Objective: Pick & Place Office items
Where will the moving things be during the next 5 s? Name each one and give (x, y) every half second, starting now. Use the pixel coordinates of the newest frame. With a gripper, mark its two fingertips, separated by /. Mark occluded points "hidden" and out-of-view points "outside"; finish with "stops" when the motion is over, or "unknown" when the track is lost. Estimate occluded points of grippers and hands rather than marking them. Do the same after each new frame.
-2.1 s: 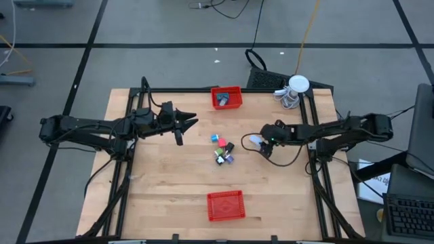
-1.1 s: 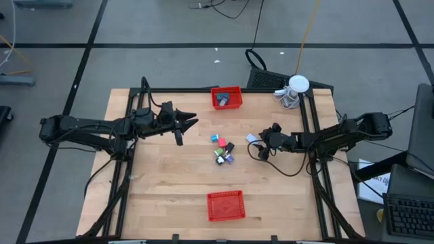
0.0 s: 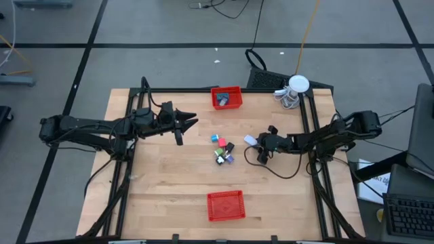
white rectangular box: (251, 140) (248, 138) (241, 134) (238, 132) (237, 135) (237, 136) (237, 136) (232, 126) (225, 109) (218, 98) (220, 98)
robot's left gripper: (197, 114)/(198, 119) (198, 115)/(199, 119) (207, 115)/(209, 119) (215, 120)/(217, 122) (231, 128)/(235, 132) (235, 132)/(238, 135) (236, 134)/(237, 135) (234, 124)/(235, 125) (224, 102)/(225, 103) (218, 96)/(219, 97) (219, 93)/(221, 94)
robot's right gripper: (252, 145)/(254, 140) (248, 142)/(250, 136) (244, 139)/(245, 132) (241, 136)/(242, 128) (240, 139)/(241, 132) (241, 139)/(242, 132) (241, 139)/(242, 132) (241, 140)/(242, 130) (250, 145)/(250, 136) (257, 132)/(258, 126) (258, 133)/(258, 127)

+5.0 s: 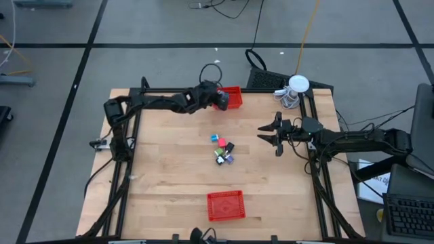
robot's left gripper: (219, 93)/(221, 94) (216, 92)/(219, 93) (216, 92)/(220, 93) (214, 86)/(222, 91) (192, 107)/(194, 118) (180, 134)/(180, 148) (166, 131)/(166, 145) (166, 131)/(165, 145) (168, 134)/(168, 147) stops
robot's right gripper: (258, 133)/(258, 127) (258, 133)/(258, 127) (258, 133)/(258, 128) (257, 133)/(258, 128) (257, 133)/(258, 128) (257, 134)/(258, 128) (257, 133)/(258, 128) (257, 134)/(258, 128) (255, 138)/(255, 133) (240, 144)/(241, 138) (228, 150)/(232, 138)

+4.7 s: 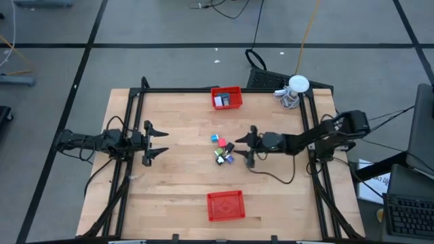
black charger plug: (229, 147) (229, 147) (229, 147) (229, 148) (228, 152) (231, 171) (236, 192) (233, 202) stops
robot's right gripper: (233, 149)/(234, 141) (227, 152)/(230, 140) (228, 152)/(231, 142) (228, 150)/(230, 144) (229, 151)/(230, 144) (233, 176)/(231, 168) (239, 196)/(237, 188) (234, 207)/(232, 198) (235, 211)/(234, 202) (235, 212)/(233, 201) (229, 195)/(229, 183)

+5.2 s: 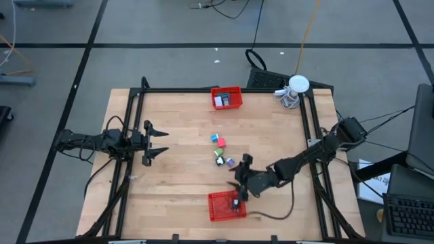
purple charger plug: (230, 163) (230, 163) hidden hidden (231, 174) (230, 184) (235, 184) (243, 175) (250, 165) (264, 176) (278, 188)
robot's right gripper: (227, 180)/(229, 170) (227, 160)/(231, 152) (226, 163)/(230, 156) (228, 163)/(231, 157) (228, 168)/(230, 163) (228, 186)/(228, 180) (227, 196)/(226, 189) (236, 154)/(237, 148) (250, 152)/(251, 147) (262, 180)/(258, 174) (283, 189)/(277, 183)

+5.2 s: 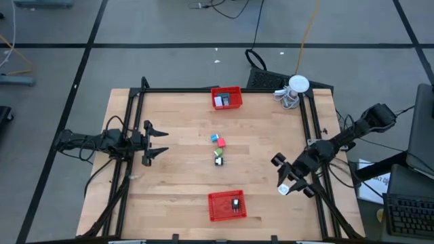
purple charger plug: (283, 189) (269, 183) (257, 189) (236, 200) (224, 202) (224, 200) (225, 205) (226, 207) stops
robot's right gripper: (285, 190)/(279, 184) (270, 184)/(265, 178) (266, 187)/(262, 181) (231, 208)/(229, 201) (223, 202)/(222, 196) (223, 203)/(222, 197) (224, 211)/(222, 202) (228, 178)/(229, 170) (235, 187)/(235, 179) (235, 189)/(235, 182) (226, 175)/(226, 168)

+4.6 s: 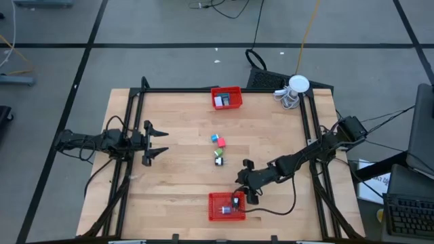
black and white charger plug: (219, 161) (219, 161) (219, 162) (218, 165) (219, 165) (219, 165) (220, 165) (220, 165) (219, 164) (218, 164) (218, 173)
robot's right gripper: (235, 189)/(235, 182) (223, 172)/(224, 165) (214, 163)/(217, 152) (218, 174)/(219, 163) (216, 176)/(216, 166) (219, 170)/(222, 160) (219, 168)/(222, 159) (219, 170)/(221, 161) (218, 169)/(220, 160) (219, 167)/(220, 161) (218, 172)/(218, 166)

